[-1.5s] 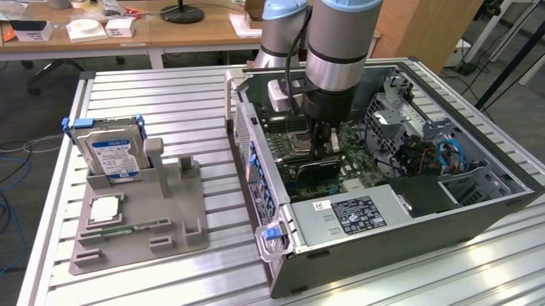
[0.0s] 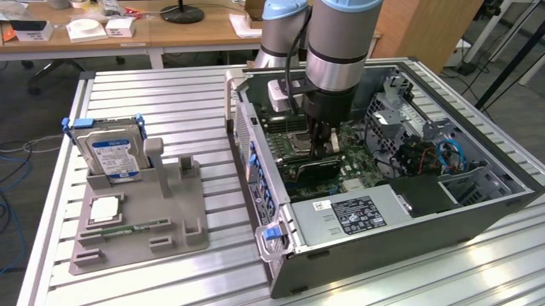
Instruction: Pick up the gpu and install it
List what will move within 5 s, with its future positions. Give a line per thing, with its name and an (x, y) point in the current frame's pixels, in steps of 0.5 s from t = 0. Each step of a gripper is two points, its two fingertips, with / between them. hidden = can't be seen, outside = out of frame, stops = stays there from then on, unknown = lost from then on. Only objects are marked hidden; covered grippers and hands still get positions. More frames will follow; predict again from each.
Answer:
gripper: (315, 158)/(315, 159) (317, 158)/(317, 158) (316, 161)/(316, 161) (316, 162)/(317, 162) (315, 164)/(315, 165) (314, 167)/(314, 167) (314, 168)/(314, 168) (314, 165)/(314, 166) (309, 161)/(309, 161) (298, 161)/(298, 161) (288, 157)/(288, 157)

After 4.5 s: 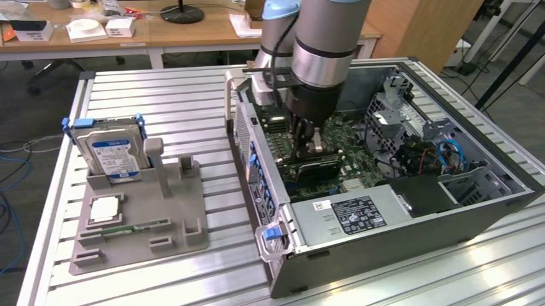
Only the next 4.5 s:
gripper: (298, 161)/(298, 161) (288, 157)/(288, 157) (277, 157)/(277, 157) (276, 157)/(276, 158) (271, 158)/(272, 159) (272, 161)/(272, 161) (274, 160)/(274, 161) (286, 158)/(286, 158) (292, 155)/(293, 156) (292, 155)/(293, 156)

